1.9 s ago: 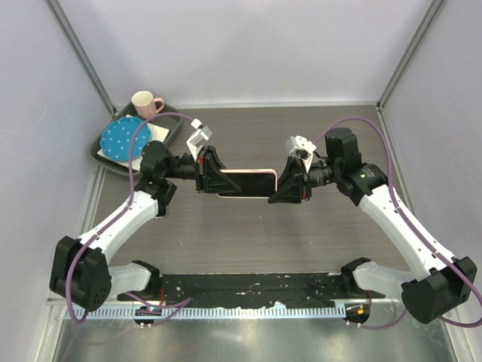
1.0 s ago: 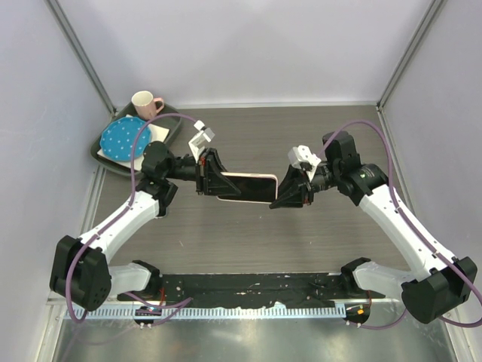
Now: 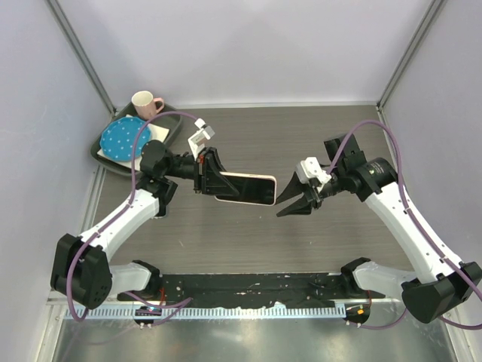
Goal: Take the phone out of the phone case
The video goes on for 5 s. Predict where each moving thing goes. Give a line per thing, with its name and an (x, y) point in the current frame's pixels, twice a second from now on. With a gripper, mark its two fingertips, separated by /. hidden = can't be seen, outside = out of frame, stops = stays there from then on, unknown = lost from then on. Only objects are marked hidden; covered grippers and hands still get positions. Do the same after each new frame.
robot's right gripper: (277, 214)/(273, 204) (272, 206)/(269, 195) (271, 206)/(270, 200) (273, 209)/(272, 205) (272, 208)/(269, 200) (270, 205)/(269, 201) (270, 205)/(268, 201) (269, 200)/(267, 196) (266, 196)/(264, 192) (268, 193)/(266, 189) (267, 186)/(266, 183)

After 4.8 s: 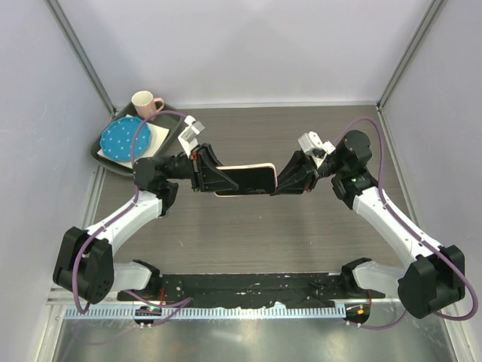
black smartphone: (246, 180) (247, 177) (247, 177) (248, 178) (248, 176) (248, 174) (249, 183) (249, 190) stops
pale pink phone case: (246, 180) (247, 176) (247, 176) (248, 177) (248, 176) (248, 174) (249, 183) (249, 190) stops
robot's right gripper: (268, 189)/(266, 186) (265, 183)/(264, 180) (266, 184)/(266, 181) (269, 187)/(269, 174) (272, 184)/(275, 169) (275, 181)/(277, 169) (280, 184)/(278, 171) (283, 187)/(279, 173) (278, 187)/(275, 175) (277, 185)/(274, 177) (275, 186)/(274, 184)

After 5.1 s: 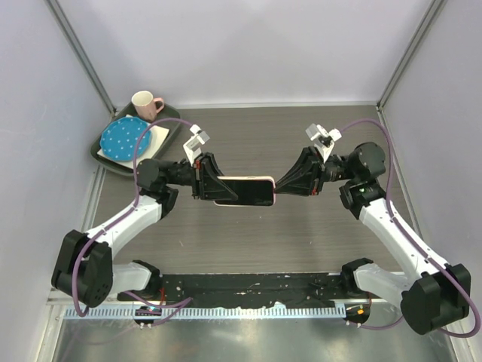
black smartphone: (245, 192) (243, 186) (241, 182) (241, 180) (241, 179) (240, 190) (242, 199) (243, 207) (244, 211) (246, 196) (246, 183)
pale pink phone case: (245, 191) (243, 186) (241, 182) (241, 180) (241, 179) (240, 189) (242, 199) (243, 206) (244, 210) (246, 195) (246, 182)
robot's left gripper: (239, 194)/(238, 196) (238, 190)/(237, 192) (237, 187)/(235, 189) (237, 185)/(236, 186) (237, 184)/(236, 185) (236, 193)/(234, 195) (237, 201)/(235, 204) (240, 204)/(238, 208) (239, 212)/(236, 215) (242, 196)/(240, 199) (241, 183)/(240, 186)
robot's right gripper: (274, 188)/(273, 186) (271, 180)/(271, 178) (269, 175)/(269, 174) (269, 173)/(269, 170) (269, 171)/(269, 167) (268, 185)/(267, 176) (270, 199)/(269, 198) (270, 208)/(269, 207) (268, 221)/(268, 220) (268, 190)/(262, 178) (263, 169)/(262, 160)

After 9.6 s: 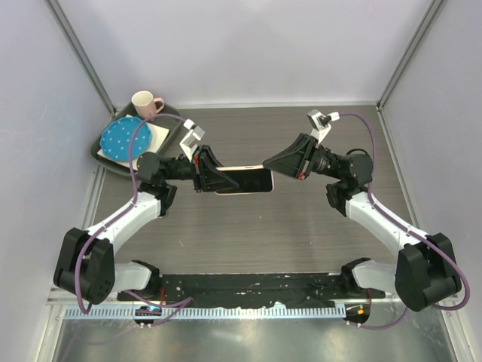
black smartphone: (244, 180) (245, 180) (245, 180) (245, 180) (242, 186) (240, 185) (240, 184) (241, 184) (248, 190) (254, 196) (259, 199)
pale pink phone case: (244, 179) (245, 179) (245, 179) (245, 179) (242, 183) (240, 183) (241, 182) (242, 182) (248, 189) (254, 196) (260, 200)
robot's left gripper: (240, 181)/(239, 184) (241, 183)/(239, 186) (241, 183)/(240, 186) (241, 183)/(239, 186) (239, 190)/(237, 193) (237, 186)/(235, 190) (238, 183)/(237, 186) (240, 182)/(239, 185) (240, 181)/(242, 189) (234, 190)/(239, 197) (238, 186)/(244, 199)
robot's right gripper: (264, 163)/(263, 162) (265, 162)/(264, 161) (265, 161)/(264, 160) (264, 161)/(263, 160) (259, 163)/(258, 162) (257, 164)/(257, 162) (253, 179)/(252, 172) (257, 181)/(257, 181) (263, 194)/(263, 194) (265, 195)/(265, 195) (270, 200)/(271, 200)

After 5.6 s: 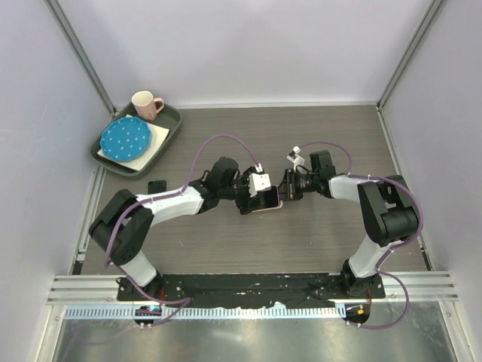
black smartphone: (260, 198) (260, 199) (261, 199) (261, 199) (262, 199) (262, 199) (262, 199) (263, 200) (263, 200) (258, 182) (250, 162)
pale pink phone case: (261, 199) (261, 200) (262, 200) (262, 200) (263, 200) (263, 200) (263, 200) (266, 200) (274, 194) (305, 178) (337, 167)
robot's left gripper: (258, 187)/(262, 207) (265, 189)/(268, 210) (266, 190)/(269, 211) (267, 191)/(270, 210) (268, 190)/(271, 211) (268, 191)/(271, 211) (268, 191)/(271, 211) (268, 191)/(272, 210) (266, 189)/(272, 207) (255, 168)/(268, 182) (243, 156)/(260, 162)
robot's right gripper: (271, 199)/(272, 199) (271, 200)/(272, 200) (272, 201)/(273, 201) (272, 200)/(273, 201) (272, 200)/(273, 201) (273, 201)/(274, 201) (274, 200)/(274, 200) (275, 200)/(276, 200) (283, 193)/(284, 193) (302, 177)/(304, 177) (339, 167)/(340, 168)

